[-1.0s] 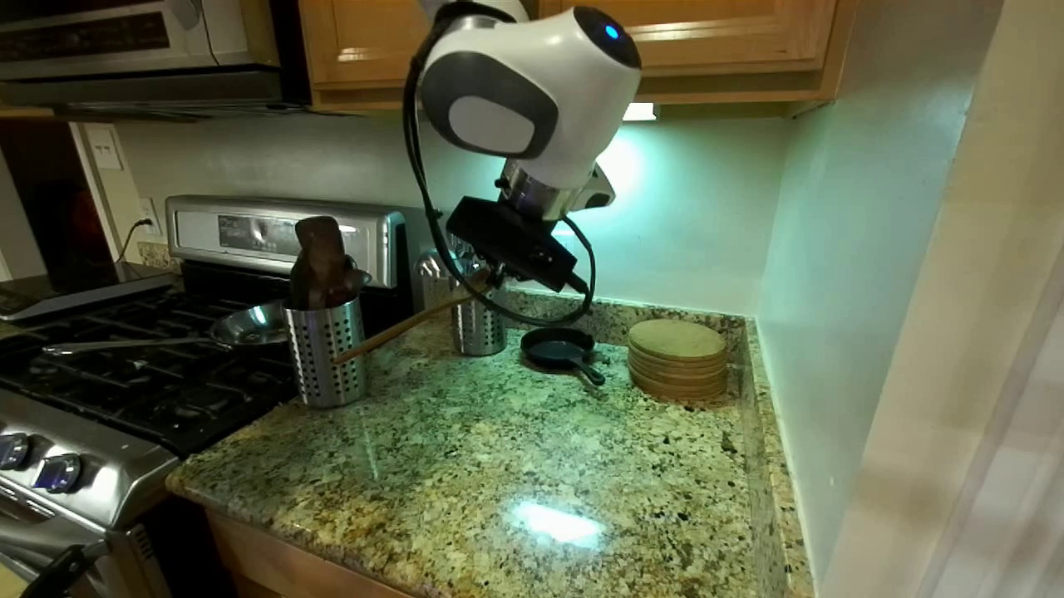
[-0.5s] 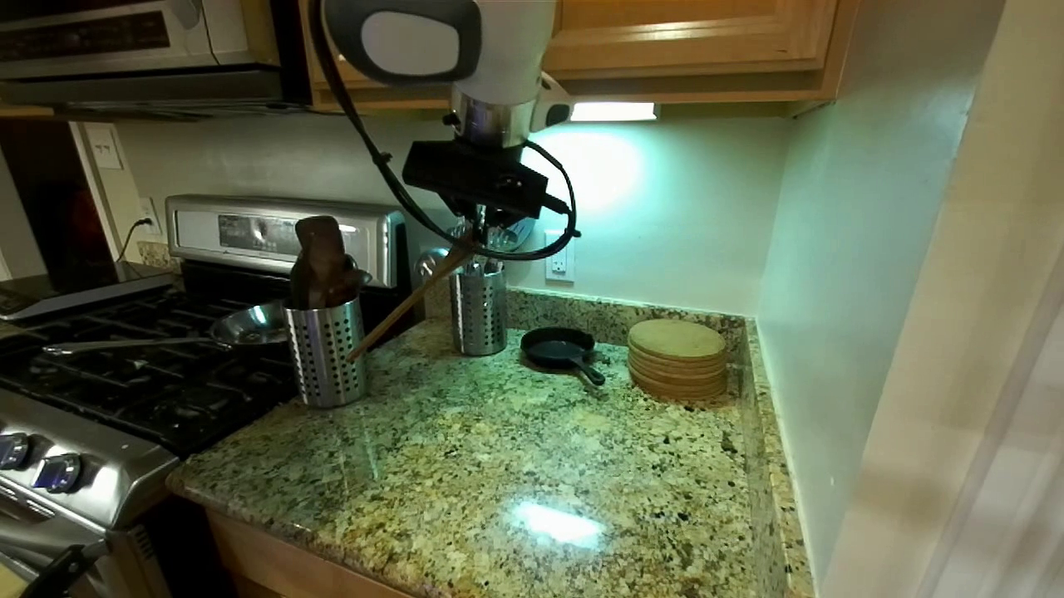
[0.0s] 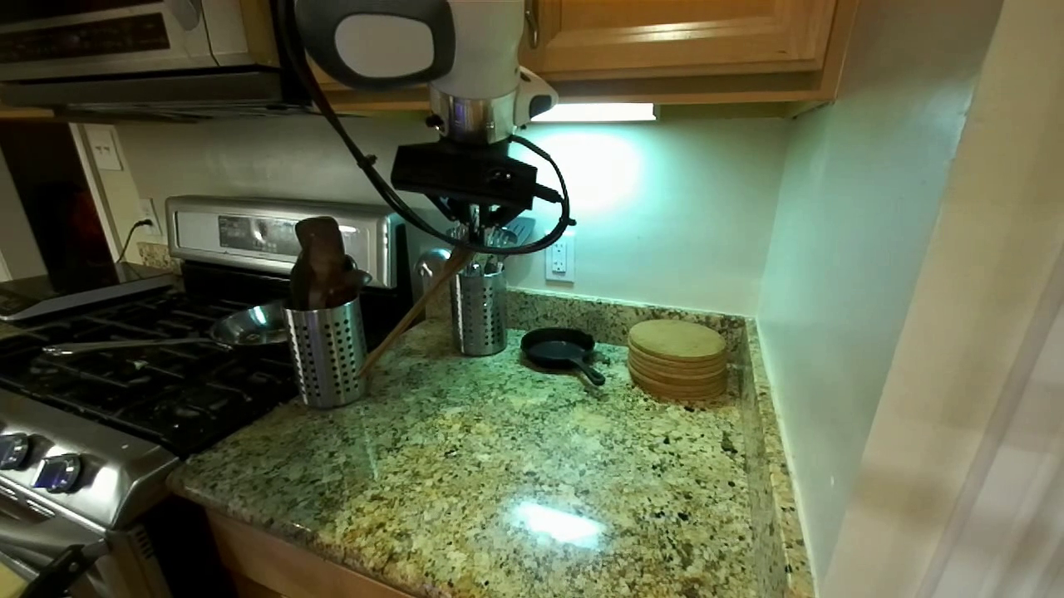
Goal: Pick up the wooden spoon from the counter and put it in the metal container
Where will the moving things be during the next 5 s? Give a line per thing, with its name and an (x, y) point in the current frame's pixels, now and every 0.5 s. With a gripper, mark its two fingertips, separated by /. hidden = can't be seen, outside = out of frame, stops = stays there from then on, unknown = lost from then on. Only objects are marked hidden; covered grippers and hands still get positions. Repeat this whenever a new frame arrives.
wooden spoon: (421, 301) (422, 300) (425, 273) (427, 209) (398, 153) (368, 138) (319, 152) (294, 193) (302, 212) (297, 237) (313, 275)
gripper: (482, 244)/(477, 244) (482, 244)/(477, 244) (483, 209)/(477, 210) (455, 129)/(449, 131) (397, 62)/(392, 66) (362, 48)/(358, 52) (306, 53)/(301, 56) (290, 83)/(285, 85) (323, 113)/(318, 115) (309, 142)/(304, 144) (315, 183)/(311, 185)

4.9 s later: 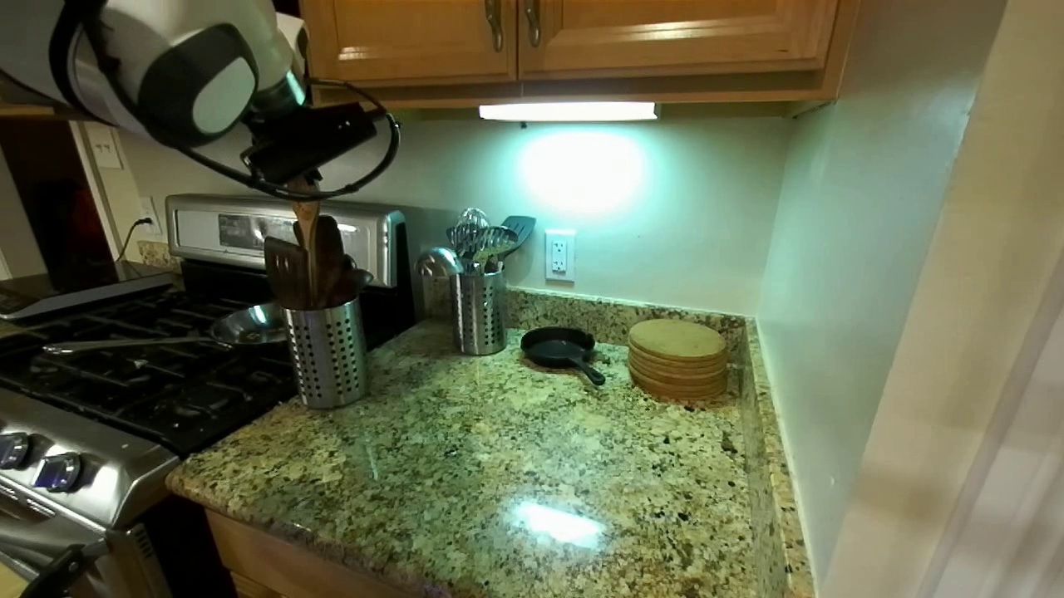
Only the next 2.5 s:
wooden spoon: (313, 272) (316, 293) (320, 300) (327, 302) stops
gripper: (315, 178)/(310, 181) (315, 206)/(311, 209) (319, 232)/(314, 235) (333, 205)/(304, 222) (368, 201)/(311, 225) (403, 213)/(336, 231)

